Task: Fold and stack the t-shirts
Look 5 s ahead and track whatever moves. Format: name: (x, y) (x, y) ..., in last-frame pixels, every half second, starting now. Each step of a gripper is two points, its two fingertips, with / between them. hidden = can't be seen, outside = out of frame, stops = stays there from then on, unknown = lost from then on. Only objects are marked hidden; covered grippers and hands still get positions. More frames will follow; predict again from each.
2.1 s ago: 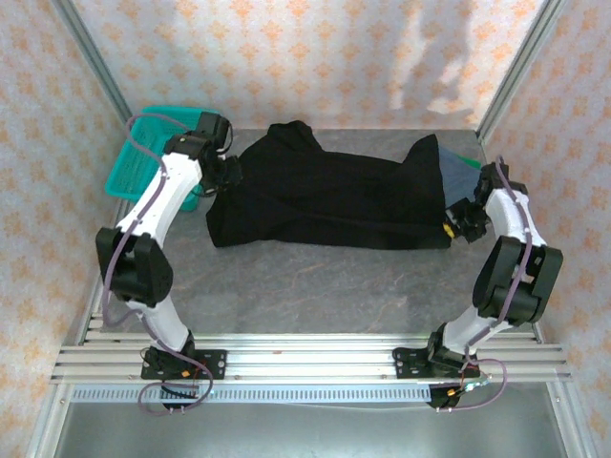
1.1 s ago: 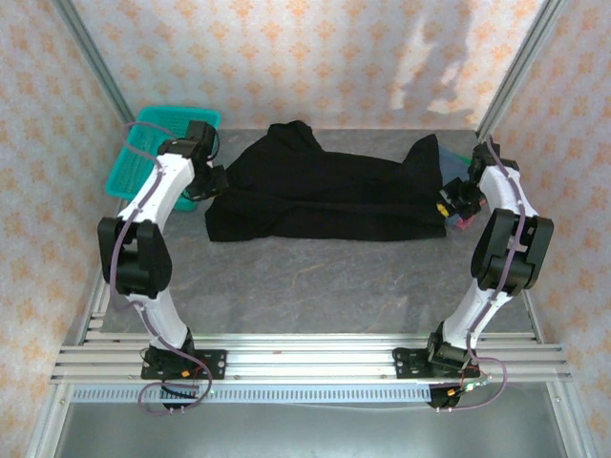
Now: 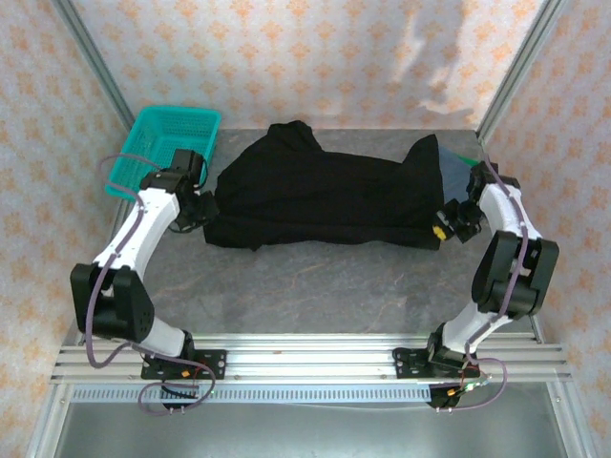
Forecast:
black t-shirt: (325, 194) (324, 192) (324, 191) (324, 189) (324, 188) (324, 188) (324, 188) (322, 191) (317, 208) (312, 227) (311, 228)
robot's left gripper: (205, 220)/(205, 220) (210, 208)/(210, 208) (215, 199)/(215, 199) (222, 188)/(222, 188) (208, 182)/(233, 170) (196, 245)/(217, 233) (210, 235)/(223, 225) (211, 232)/(211, 232) (195, 260)/(195, 260) (183, 295)/(197, 286) (224, 263)/(244, 250)
robot's right gripper: (438, 234)/(439, 234) (437, 217)/(437, 217) (436, 208)/(436, 208) (435, 206)/(436, 207) (429, 195)/(447, 215) (422, 226)/(439, 246) (419, 223)/(432, 240) (428, 226)/(428, 226) (437, 250)/(437, 250) (431, 275)/(443, 289) (407, 232)/(431, 253)

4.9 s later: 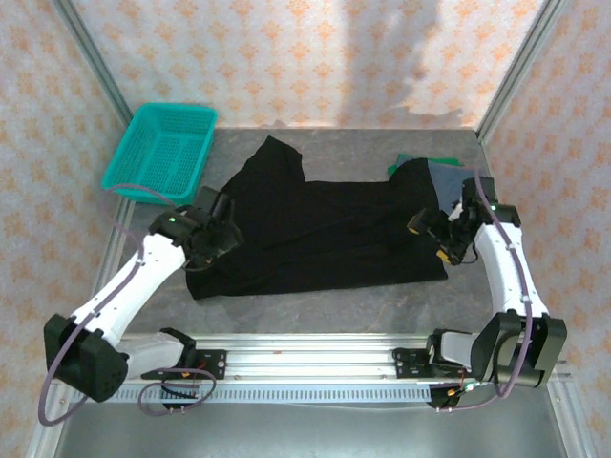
black t-shirt: (311, 228) (311, 228) (311, 228) (311, 228) (311, 228) (311, 228) (311, 229) (309, 236) (307, 254) stops
robot's left gripper: (210, 254)/(233, 240) (242, 280)/(256, 267) (248, 275)/(253, 270) (255, 254)/(255, 254) (269, 226)/(269, 226) (263, 218)/(277, 218) (234, 231)/(246, 227) (217, 264)/(228, 258) (205, 285)/(225, 272) (232, 155)/(257, 150) (236, 160)/(256, 159)
robot's right gripper: (415, 231)/(438, 252) (399, 235)/(425, 255) (398, 240)/(423, 261) (397, 238)/(422, 258) (397, 239)/(421, 260) (395, 241)/(419, 261) (389, 234)/(401, 242) (394, 251)/(404, 257) (396, 271)/(413, 280) (387, 186)/(416, 199) (384, 188)/(413, 199)

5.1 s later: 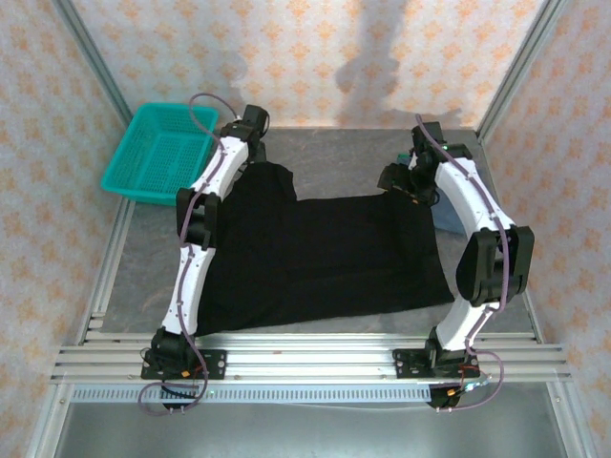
black t-shirt: (307, 256) (307, 256) (307, 256) (307, 255) (307, 254) (307, 253) (307, 251) (310, 251) (313, 263) (311, 274) (310, 277)
robot's left gripper: (235, 158)/(254, 157) (244, 161)/(261, 159) (251, 160)/(254, 159) (251, 158)/(251, 158) (247, 144)/(247, 144) (247, 147)/(247, 147) (239, 142)/(239, 142) (225, 159)/(225, 159) (207, 202)/(207, 202) (195, 258)/(195, 258) (196, 283)/(196, 283)
robot's right gripper: (385, 188)/(414, 199) (394, 188)/(422, 200) (410, 181)/(437, 193) (413, 169)/(430, 177) (411, 171)/(422, 177) (414, 178)/(414, 178) (420, 170)/(420, 170) (428, 172)/(429, 172) (432, 199)/(433, 199) (437, 227)/(438, 227) (438, 247)/(438, 247)

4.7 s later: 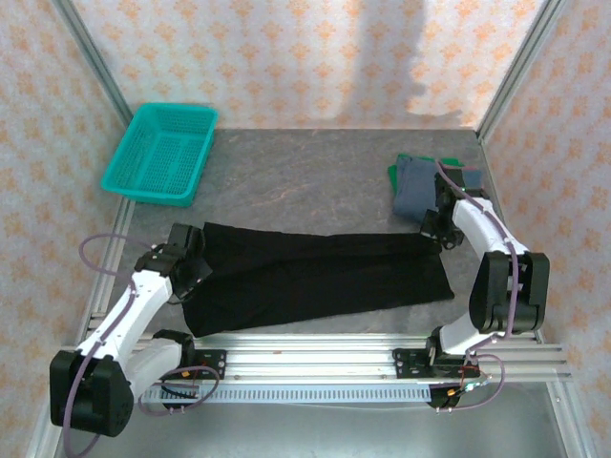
black t-shirt: (311, 277) (309, 278) (309, 279) (309, 281) (309, 281) (309, 281) (309, 281) (309, 281) (309, 281) (311, 277) (317, 258)
robot's left gripper: (195, 277)/(195, 277) (200, 290)/(200, 290) (202, 295)/(202, 295) (205, 311)/(205, 311) (201, 275)/(222, 258) (241, 259)/(259, 259) (250, 263)/(263, 265) (259, 270)/(259, 270) (261, 303)/(267, 304) (249, 266)/(272, 261) (237, 273)/(245, 271)
robot's right gripper: (437, 239)/(437, 239) (440, 249)/(441, 249) (444, 250)/(444, 250) (443, 252)/(444, 252) (415, 225)/(445, 242) (396, 221)/(424, 237) (395, 222)/(423, 238) (395, 222)/(423, 239) (394, 225)/(422, 241) (384, 228)/(412, 241) (402, 252)/(403, 252)

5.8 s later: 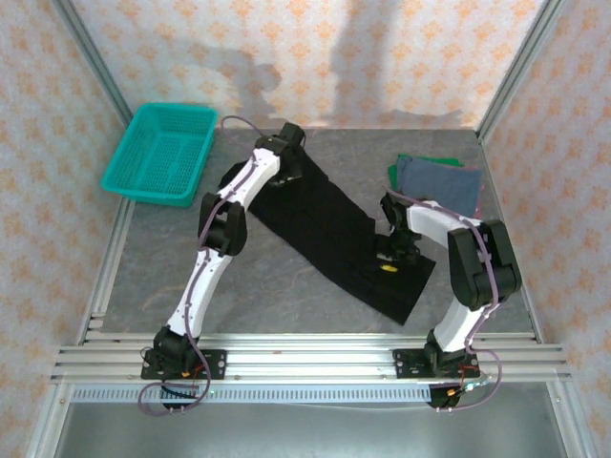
black t-shirt: (327, 228) (303, 223) (279, 219) (279, 219) (279, 219) (279, 219) (279, 219) (279, 219) (279, 221) (278, 208) (278, 190)
robot's left gripper: (282, 181)/(283, 181) (274, 158)/(276, 156) (282, 149)/(291, 141) (235, 145)/(255, 133) (224, 296)/(243, 285) (233, 311)/(248, 302) (242, 311)/(250, 307) (248, 307)/(248, 307) (244, 306)/(244, 306) (245, 265)/(245, 265) (238, 211)/(238, 211)
robot's right gripper: (388, 269)/(388, 269) (330, 272)/(330, 273) (282, 277)/(286, 283) (305, 264)/(327, 273) (300, 294)/(322, 300) (299, 298)/(318, 304) (302, 301)/(317, 306) (310, 306)/(310, 306) (317, 307)/(317, 307) (318, 265)/(318, 265) (316, 207)/(316, 208)

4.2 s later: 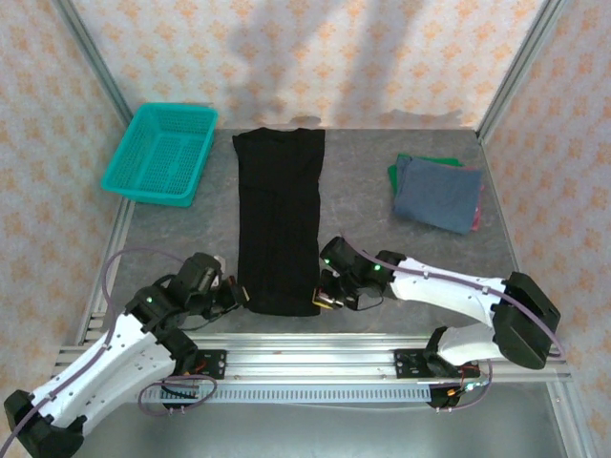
black t-shirt: (279, 221) (278, 199) (278, 190) (279, 189) (279, 189) (279, 189) (279, 189) (279, 189) (279, 189) (280, 194) (284, 224)
robot's left gripper: (246, 298)/(246, 298) (240, 236)/(240, 236) (239, 203)/(239, 203) (244, 200)/(247, 199) (212, 134)/(231, 119) (214, 260)/(233, 247) (230, 258)/(246, 245) (235, 256)/(249, 244) (244, 247)/(248, 244) (243, 241)/(243, 241) (244, 276)/(244, 276)
robot's right gripper: (318, 301)/(318, 301) (317, 237)/(317, 237) (315, 203)/(315, 203) (316, 201)/(318, 202) (331, 134)/(347, 151) (316, 232)/(335, 246) (304, 238)/(320, 250) (304, 241)/(318, 253) (302, 238)/(304, 239) (310, 243)/(310, 244) (315, 283)/(315, 283)

